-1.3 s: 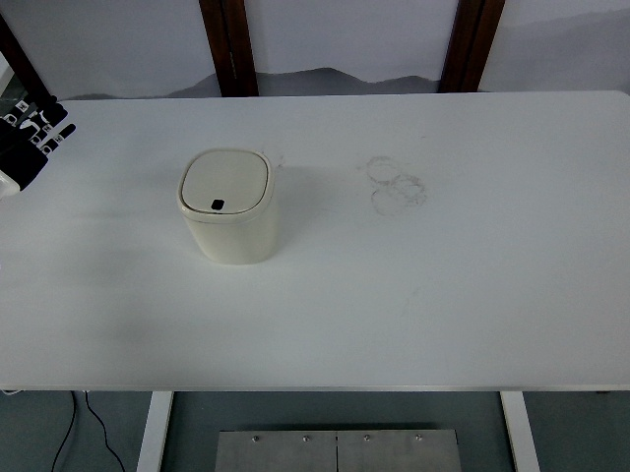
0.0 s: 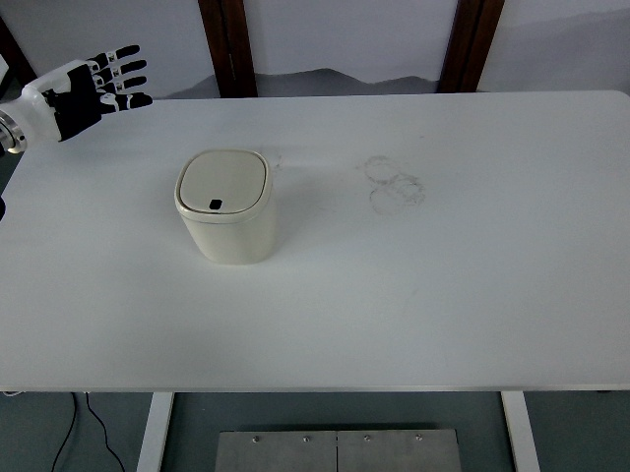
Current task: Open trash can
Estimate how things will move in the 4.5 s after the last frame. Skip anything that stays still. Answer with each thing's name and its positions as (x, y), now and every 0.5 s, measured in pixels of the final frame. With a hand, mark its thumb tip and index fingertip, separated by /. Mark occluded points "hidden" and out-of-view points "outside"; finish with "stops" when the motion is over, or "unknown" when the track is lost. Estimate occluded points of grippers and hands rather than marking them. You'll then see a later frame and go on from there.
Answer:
cream trash can lid: (224, 181) (224, 181) (224, 181) (224, 181) (224, 182) (222, 163) (222, 138) (223, 130) stops
black and white robot hand: (151, 100)/(144, 94) (198, 170)/(205, 138) (199, 212)/(211, 171) (207, 227)/(220, 183) (208, 236)/(222, 191) (211, 205)/(223, 167) (180, 112)/(188, 97) (114, 48)/(119, 57) (51, 81)/(57, 99) (31, 135)/(41, 152)

